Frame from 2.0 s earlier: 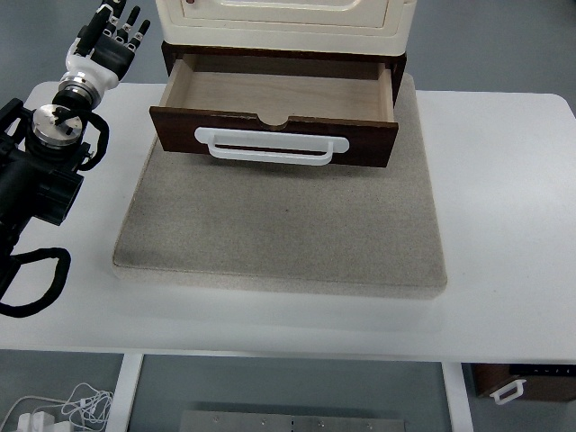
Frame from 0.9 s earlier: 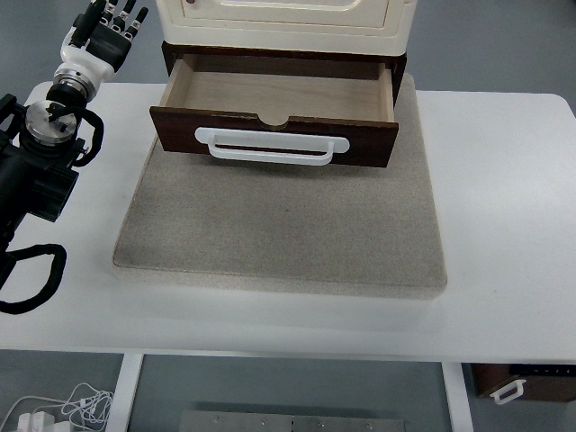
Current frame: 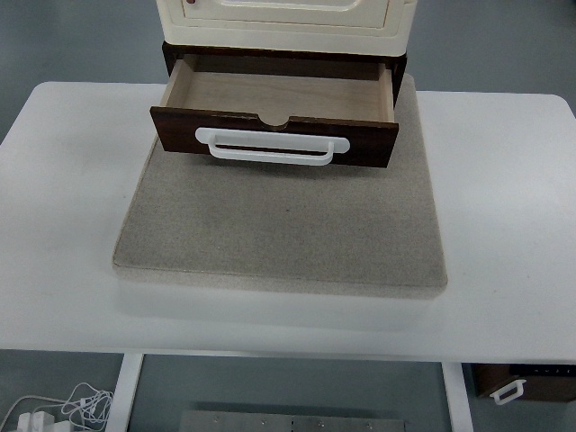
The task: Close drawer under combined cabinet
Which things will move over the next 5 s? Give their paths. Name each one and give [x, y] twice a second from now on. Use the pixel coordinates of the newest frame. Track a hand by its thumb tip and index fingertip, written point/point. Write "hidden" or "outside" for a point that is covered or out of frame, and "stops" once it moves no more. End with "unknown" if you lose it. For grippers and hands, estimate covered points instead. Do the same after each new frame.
black and white five-fingered robot hand: outside outside outside outside outside [342, 224]/[415, 146] [295, 266]/[359, 207] [274, 264]/[331, 213] [264, 246]/[317, 196] [253, 237]/[305, 190] [245, 217]/[296, 171]

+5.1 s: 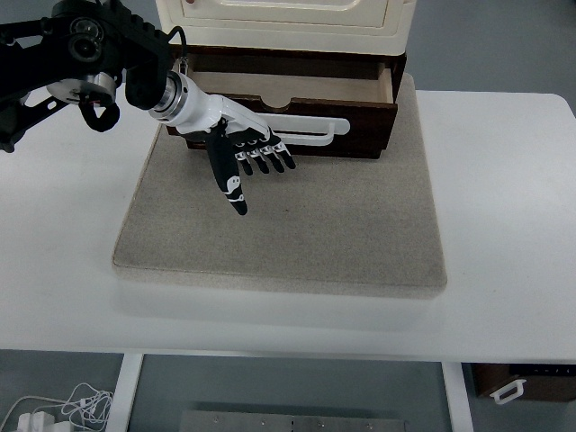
dark wooden drawer with white handle: [278, 101] [279, 96] [280, 91] [281, 87] [282, 83] stops
black and white five-fingered robot hand: [244, 213]/[294, 167] [249, 202]/[294, 155] [254, 191]/[294, 143] [256, 182]/[293, 135] [259, 172]/[291, 126] [269, 162]/[299, 116] [292, 142]/[327, 92] outside outside outside outside

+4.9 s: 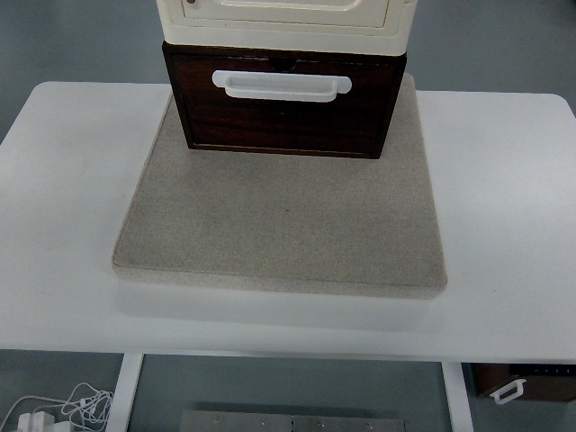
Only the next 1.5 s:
black and white five-fingered robot hand: outside outside [41, 0]/[56, 0] [97, 0]/[105, 0]

